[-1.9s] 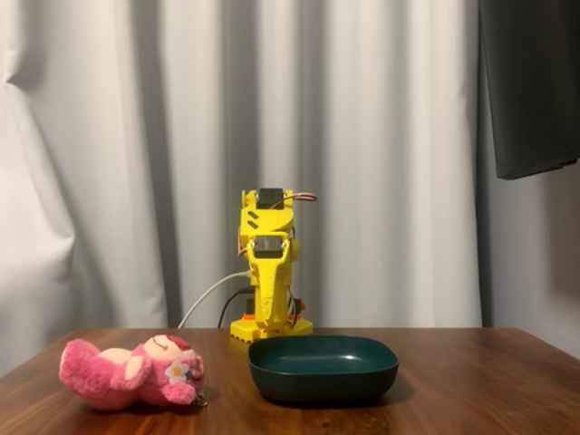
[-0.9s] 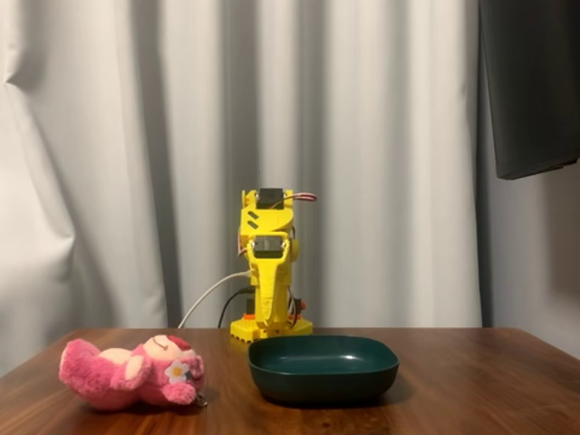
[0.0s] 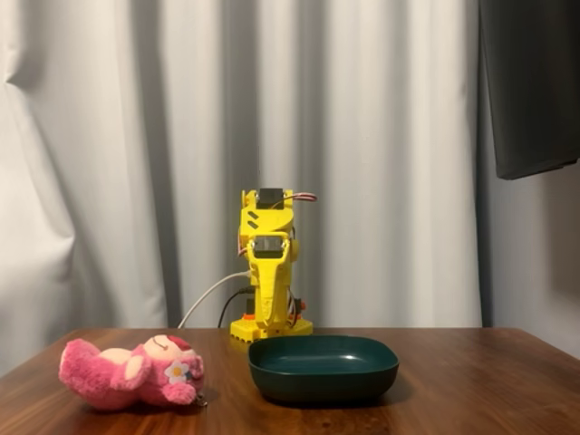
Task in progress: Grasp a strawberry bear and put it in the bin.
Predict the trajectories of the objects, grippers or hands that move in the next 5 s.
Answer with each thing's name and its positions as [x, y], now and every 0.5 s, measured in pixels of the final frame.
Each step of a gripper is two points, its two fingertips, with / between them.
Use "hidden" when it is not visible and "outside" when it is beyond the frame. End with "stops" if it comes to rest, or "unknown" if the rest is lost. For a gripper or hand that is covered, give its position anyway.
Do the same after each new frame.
yellow robot gripper: [267, 324]/[268, 326] [267, 324]/[268, 326] [270, 324]/[271, 326] [267, 308]/[268, 310] [246, 282]/[248, 285] [176, 286]/[199, 294] [126, 318]/[167, 327] [99, 332]/[157, 347] [100, 349]/[169, 361] [109, 369]/[176, 373] [120, 391]/[175, 379]

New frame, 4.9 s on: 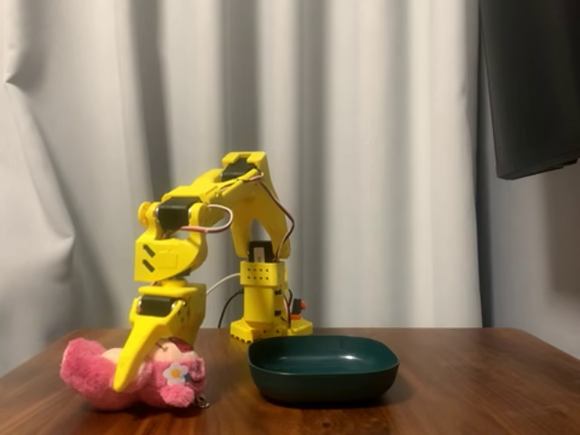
pink plush bear: [133, 375] [136, 374] [151, 334] [166, 294] [246, 218] [295, 233] [317, 235] [339, 236] [334, 239] [310, 260] [316, 264]
yellow robot gripper: [119, 390]/[175, 379] [126, 399]/[175, 379] [149, 358]/[186, 343] [171, 318]/[198, 308] [259, 236]/[265, 237] [318, 250]/[312, 251] [341, 252]/[330, 253] [364, 252]/[349, 254] [360, 255]/[346, 257] [331, 278]/[325, 279] [337, 279]/[331, 286]

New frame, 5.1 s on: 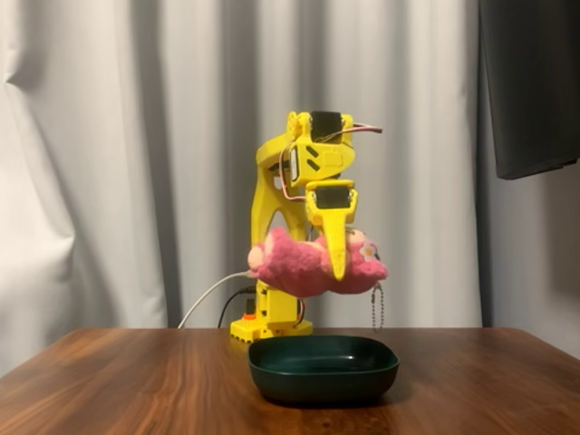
pink plush bear: [317, 265] [325, 315] [331, 355] stops
yellow robot gripper: [339, 278]/[333, 286] [339, 273]/[333, 290] [332, 258]/[327, 278] [296, 202]/[294, 207] [282, 270]/[281, 273] [280, 315]/[280, 317] [274, 323]/[274, 325] stops

